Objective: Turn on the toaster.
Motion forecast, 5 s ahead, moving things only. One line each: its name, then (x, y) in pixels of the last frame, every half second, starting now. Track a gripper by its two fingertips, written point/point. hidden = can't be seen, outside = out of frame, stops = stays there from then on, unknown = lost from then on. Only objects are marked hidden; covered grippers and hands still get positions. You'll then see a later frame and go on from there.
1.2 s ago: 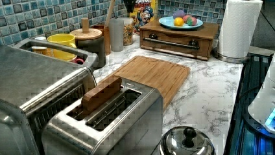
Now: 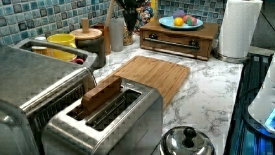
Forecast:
brown toy bread slice: (102, 103) (102, 103) (102, 103) (102, 103) (102, 103) (102, 103) (103, 105) (103, 112) (102, 116) (101, 119) (101, 119)
black robot gripper: (130, 31)/(132, 30) (131, 47)/(133, 46) (137, 59)/(139, 58) (142, 71)/(144, 70) (143, 78)/(144, 77) (142, 85)/(143, 83) (141, 89)/(143, 88) (141, 94)/(143, 92) (140, 99)/(142, 97) (139, 102)/(140, 100) (138, 102)/(140, 100)

